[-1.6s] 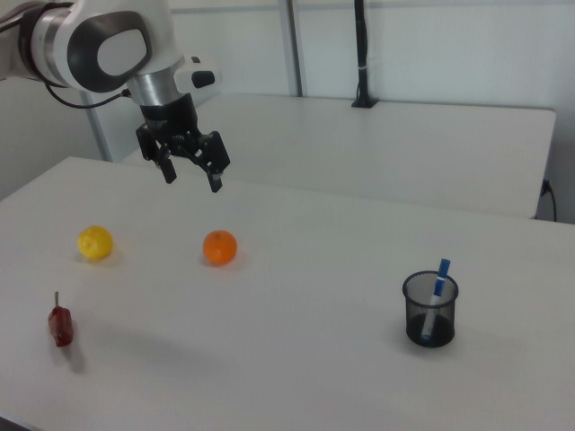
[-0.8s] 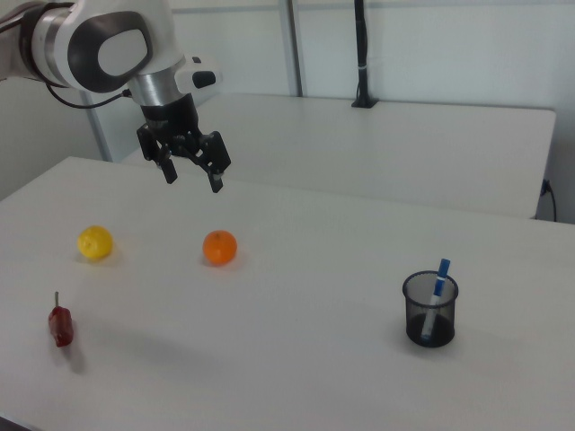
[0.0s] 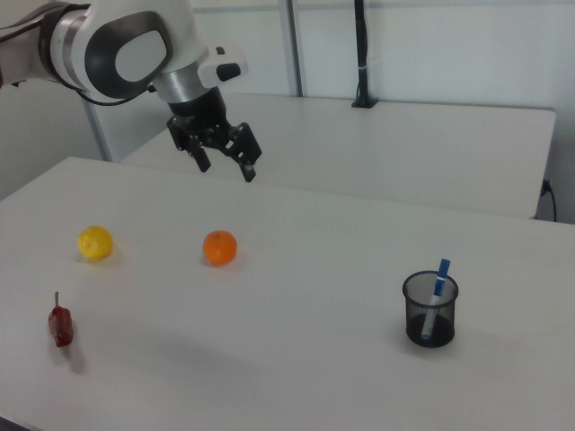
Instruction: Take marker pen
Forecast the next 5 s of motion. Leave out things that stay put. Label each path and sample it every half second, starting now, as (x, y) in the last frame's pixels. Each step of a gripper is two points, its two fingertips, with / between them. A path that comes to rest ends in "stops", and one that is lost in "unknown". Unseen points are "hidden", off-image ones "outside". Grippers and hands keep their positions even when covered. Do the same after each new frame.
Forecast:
blue and white marker pen: (436, 299) (436, 299) (436, 299) (436, 299) (436, 299) (436, 299) (436, 299) (436, 299) (436, 290) (436, 274) (437, 258)
gripper: (249, 179)/(208, 170) (317, 171)/(277, 161) (394, 198)/(356, 182) (440, 241)/(403, 224) (449, 264)/(421, 248) (454, 270)/(429, 255) (455, 268)/(432, 256) (455, 268)/(437, 259) (451, 266)/(441, 261) (450, 264)/(443, 260) (455, 235)/(448, 231)

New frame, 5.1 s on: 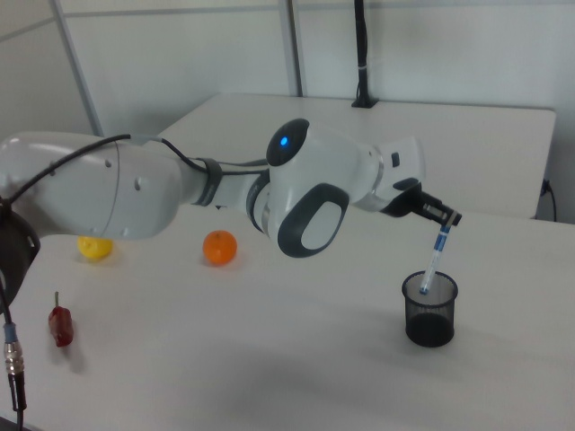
blue and white marker pen: (437, 254) (426, 191) (360, 190) (278, 206) (196, 222) (163, 244) (161, 257) (170, 267) (172, 273) stops
gripper: (457, 217)/(450, 213) (452, 150)/(445, 146) (385, 121)/(379, 117) (291, 155)/(285, 151) (223, 196)/(216, 193) (182, 223)/(176, 220) (179, 233)/(173, 231) (188, 245)/(182, 243) (191, 247)/(181, 243) (201, 247)/(169, 236) (196, 234)/(164, 222)

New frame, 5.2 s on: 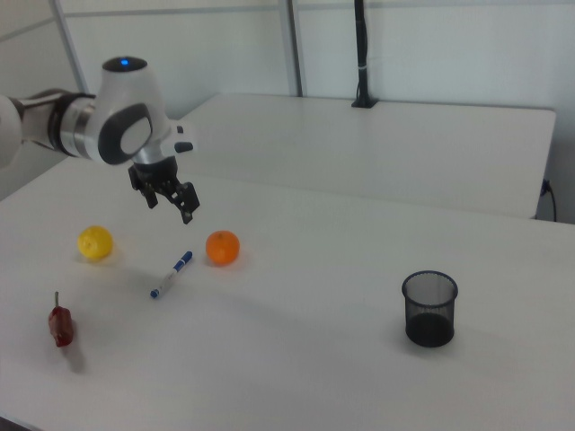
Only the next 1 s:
gripper: (187, 221)/(155, 207) (169, 195)/(137, 177) (178, 187)/(146, 167)

